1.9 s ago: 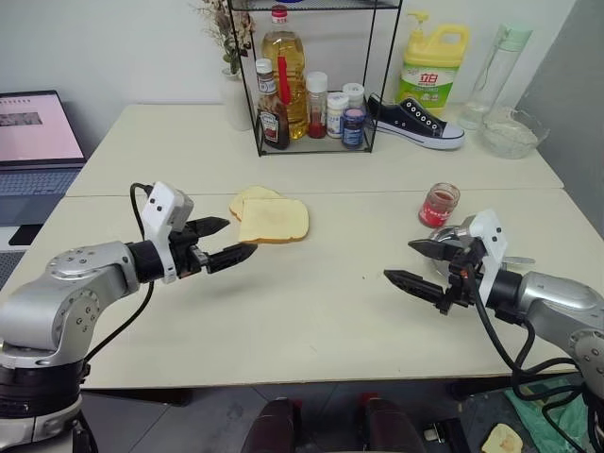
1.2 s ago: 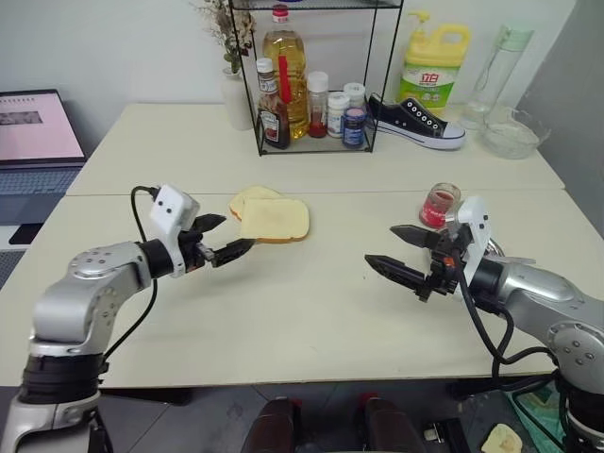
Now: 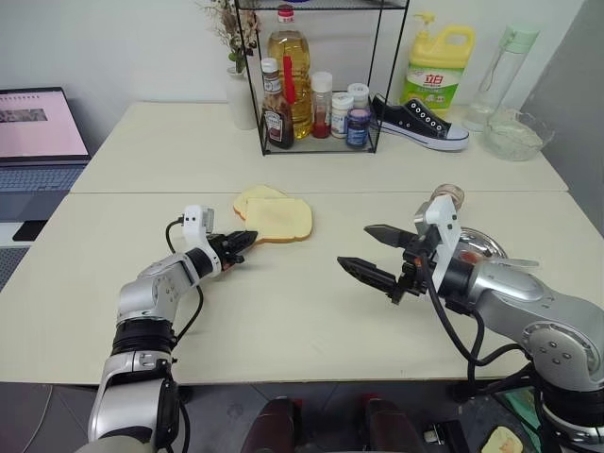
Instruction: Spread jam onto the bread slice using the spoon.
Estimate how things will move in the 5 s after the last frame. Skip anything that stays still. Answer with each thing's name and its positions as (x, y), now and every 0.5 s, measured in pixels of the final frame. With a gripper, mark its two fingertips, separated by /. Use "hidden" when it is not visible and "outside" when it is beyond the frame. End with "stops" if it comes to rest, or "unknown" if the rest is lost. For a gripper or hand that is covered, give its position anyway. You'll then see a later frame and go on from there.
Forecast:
white bread slice: (278, 220) (310, 229) (343, 263) (338, 287) (338, 287) (341, 287) (336, 287) stops
left gripper: (258, 232)/(253, 236) (297, 227)/(293, 231) (337, 253)/(333, 256) (306, 289)/(301, 285) (311, 290)/(300, 279) (331, 263)/(315, 230) (385, 265)/(376, 218) (404, 267)/(397, 217) (410, 266)/(402, 216) stops
right gripper: (337, 258)/(363, 227) (372, 270)/(399, 242) (396, 280)/(428, 254) (395, 280)/(427, 252) (395, 284)/(424, 257) (445, 270)/(483, 255) (499, 270)/(510, 277) (513, 256)/(517, 270) (515, 243)/(519, 263) (515, 239)/(518, 260) (518, 244)/(517, 254)

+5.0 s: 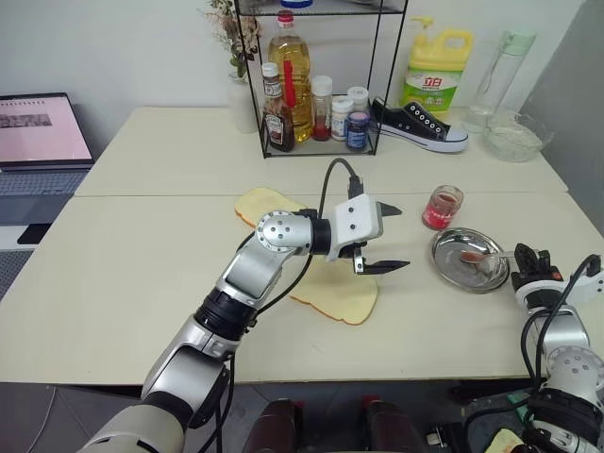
metal spoon: (494, 255) (491, 221) (488, 187) (470, 176) (458, 183) (452, 189) (457, 181) (466, 172) (475, 163) (477, 124) (370, 185)
left gripper: (411, 262)/(402, 211) (403, 239)/(390, 193) (396, 216)/(378, 175) (394, 208)/(373, 169) (395, 204)/(373, 165) (392, 201)/(371, 162) (392, 198)/(369, 159) (390, 194)/(367, 155) (388, 190)/(366, 152) (351, 210)/(328, 173) (288, 272)/(263, 235)
right gripper: (518, 244)/(517, 254) (510, 203)/(510, 215) (502, 162)/(503, 176) (479, 149)/(480, 163) (461, 155)/(463, 169) (458, 159)/(459, 173) (470, 154)/(470, 167) (488, 147)/(487, 159) (505, 141)/(504, 152) (516, 98)/(514, 113) (388, 154)/(393, 165)

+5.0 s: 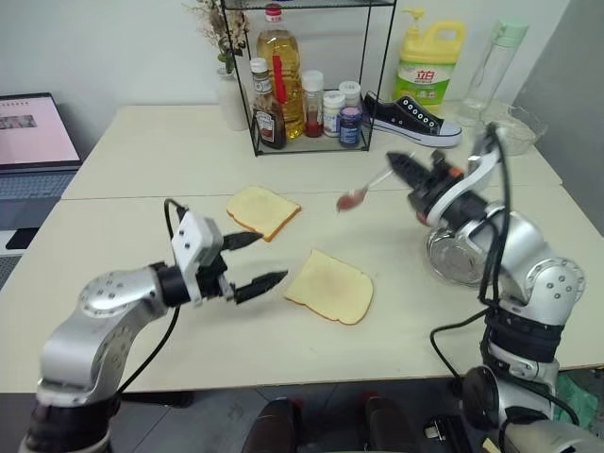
metal spoon: (370, 185) (329, 259) (332, 263) (347, 262) (347, 261) (345, 274) (346, 275) (341, 261) (340, 258) (353, 272) (366, 286)
left gripper: (288, 272)/(263, 235) (278, 324)/(259, 281) (290, 316)/(272, 273) (290, 310)/(273, 268) stops
right gripper: (388, 154)/(393, 165) (328, 229)/(333, 238) (328, 240)/(329, 247) (346, 244)/(348, 250) (348, 240)/(351, 247) (344, 253)/(347, 260) (343, 258)/(345, 264) (341, 242)/(344, 249) (345, 239)/(350, 247) (362, 257)/(366, 264) (378, 274)/(383, 281)

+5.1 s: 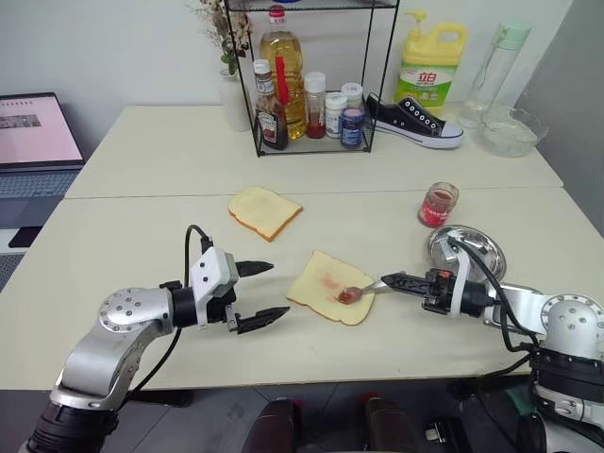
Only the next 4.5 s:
metal spoon: (368, 289) (356, 280) (354, 288) (372, 302) (370, 296) (409, 273) (472, 248) (487, 253) stops
left gripper: (291, 308)/(275, 266) (291, 310)/(275, 269) (291, 310)/(275, 269) (292, 310)/(276, 268) (294, 308)/(278, 266) (326, 286)/(313, 243) (373, 262)/(366, 218) (389, 275)/(386, 231) (388, 277)/(386, 233) (358, 260)/(356, 219)
right gripper: (381, 277)/(386, 284) (371, 268)/(376, 274) (369, 276)/(374, 282) (387, 289)/(392, 294) (384, 283)/(390, 290) (429, 264)/(434, 271) (496, 243)/(500, 252) (506, 250)/(510, 259) (512, 250)/(519, 273) (568, 248)/(571, 259)

